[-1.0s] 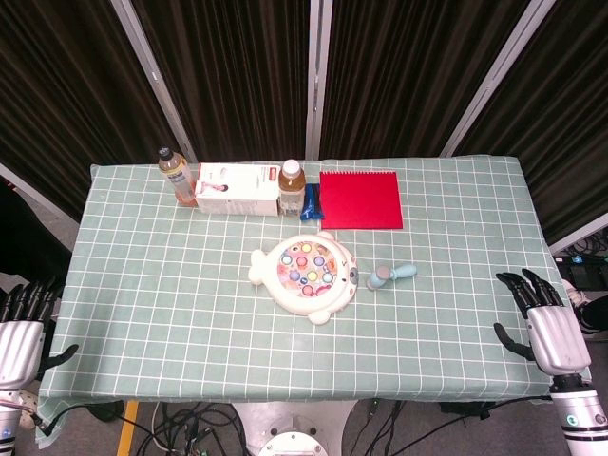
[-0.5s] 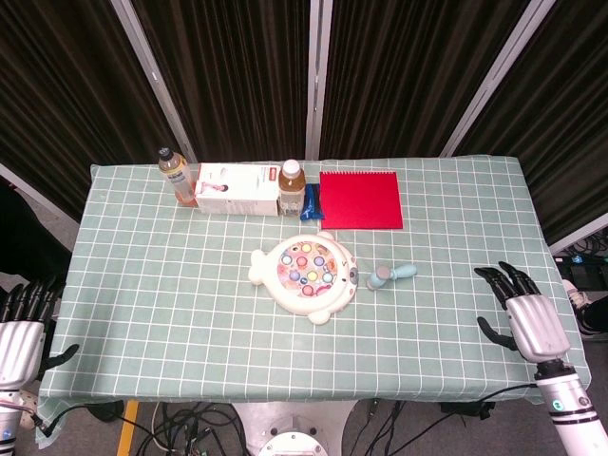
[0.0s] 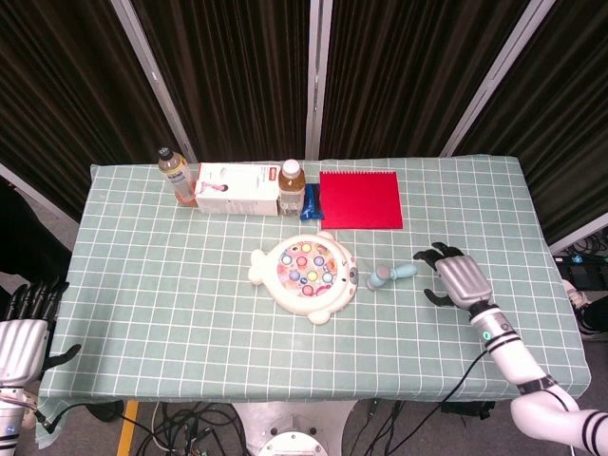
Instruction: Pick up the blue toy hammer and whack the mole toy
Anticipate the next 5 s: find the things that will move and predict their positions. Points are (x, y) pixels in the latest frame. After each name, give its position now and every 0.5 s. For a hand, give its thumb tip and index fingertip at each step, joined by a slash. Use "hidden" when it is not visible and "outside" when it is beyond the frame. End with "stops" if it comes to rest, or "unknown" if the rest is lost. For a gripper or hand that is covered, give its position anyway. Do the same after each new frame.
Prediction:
blue toy hammer: (390, 276) (390, 276) (390, 275) (390, 275) (391, 274) (390, 274) (390, 274) (394, 270) (371, 264) (334, 267) (332, 263)
left robot hand: (80, 346)/(67, 282) (79, 345)/(67, 283) (78, 347)/(64, 284) (76, 347)/(59, 285) stops
right robot hand: (425, 290)/(414, 256) (394, 280)/(387, 262) (391, 279)/(385, 263) (390, 279)/(385, 263) (389, 278)/(385, 263) (389, 277)/(385, 262) (389, 277)/(384, 261) (393, 275)/(388, 258) (373, 269)/(366, 252) (339, 272)/(330, 256) (335, 268)/(324, 251)

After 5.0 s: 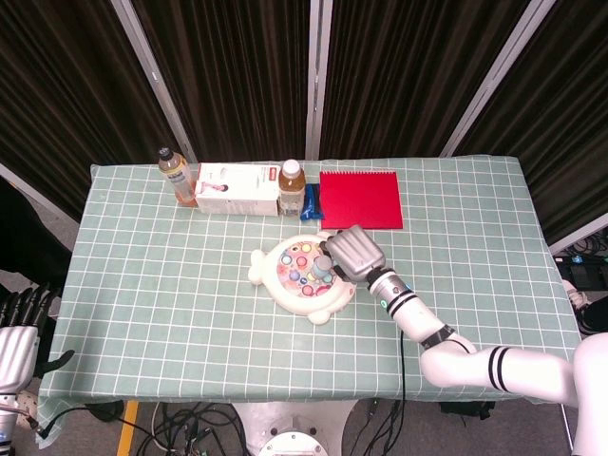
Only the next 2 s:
blue toy hammer: (332, 263) (328, 262) (374, 256) (395, 265) (392, 271)
right robot hand: (335, 268)/(324, 251) (330, 268)/(318, 251) (374, 263)/(367, 245) (394, 271)/(389, 254) (391, 277)/(381, 258)

